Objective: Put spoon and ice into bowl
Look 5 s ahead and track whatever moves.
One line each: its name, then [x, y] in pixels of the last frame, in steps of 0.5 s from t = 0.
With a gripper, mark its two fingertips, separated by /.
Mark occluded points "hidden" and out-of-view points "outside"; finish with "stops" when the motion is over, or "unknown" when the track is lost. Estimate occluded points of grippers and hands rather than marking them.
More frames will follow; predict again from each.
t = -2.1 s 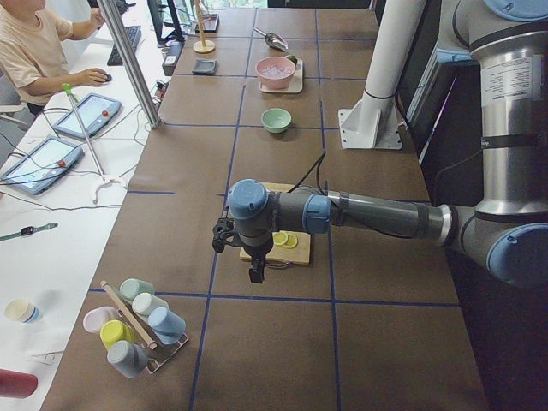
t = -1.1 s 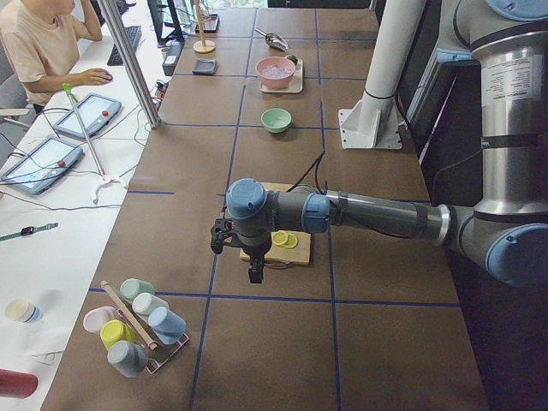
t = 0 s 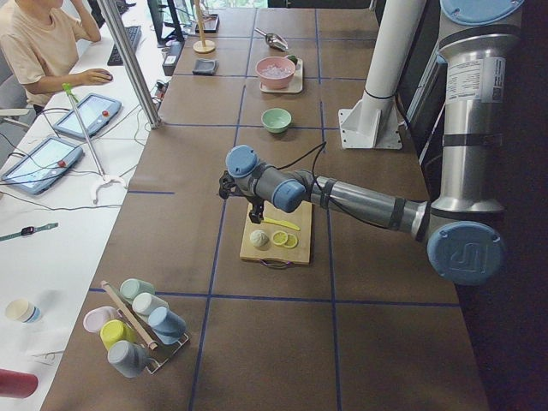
white spoon: hidden hidden [277, 193] [277, 193] [277, 193] [277, 193] [276, 185] [275, 160] [282, 140] [288, 120] [286, 120]
left black gripper: [255, 223]/[257, 220] [261, 214]/[263, 210] [267, 204]/[269, 200] [270, 200]/[271, 196] [271, 197]/[272, 194] [271, 196]/[272, 193] [271, 187]/[272, 184] [272, 163]/[272, 160] [277, 143]/[278, 140] [283, 122]/[283, 120] [279, 122]/[279, 119]

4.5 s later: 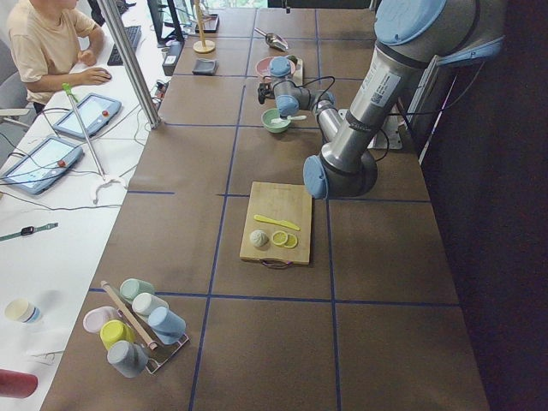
left black gripper: [283, 121]/[283, 118] [279, 122]/[279, 119] [276, 124]/[276, 121] [275, 128]/[276, 125] [275, 132]/[276, 129] [275, 133]/[276, 130] [275, 133]/[276, 131] [275, 132]/[276, 130] [275, 133]/[276, 130] [277, 137]/[278, 134] [280, 142]/[281, 139]
right black gripper: [288, 14]/[288, 11] [282, 18]/[282, 16] [276, 26]/[276, 24] [271, 42]/[271, 40] [266, 58]/[266, 56] [270, 64]/[270, 62] [273, 69]/[273, 66] stops

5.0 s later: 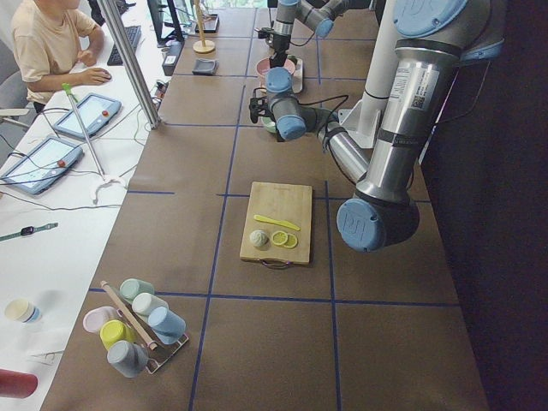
left black gripper: [280, 142]/[281, 139] [279, 143]/[280, 139] [278, 144]/[279, 140] [267, 165]/[268, 161] [256, 192]/[258, 188] [249, 217]/[251, 213] [245, 234]/[246, 229] [248, 231]/[249, 227] [250, 229]/[251, 225] [253, 234]/[254, 230] [255, 237]/[256, 233]
right black gripper: [275, 71]/[275, 69] [275, 78]/[275, 76] [276, 85]/[276, 83] [266, 62]/[266, 60] [264, 39]/[264, 36] [269, 22]/[269, 19] [274, 10]/[274, 7] stops

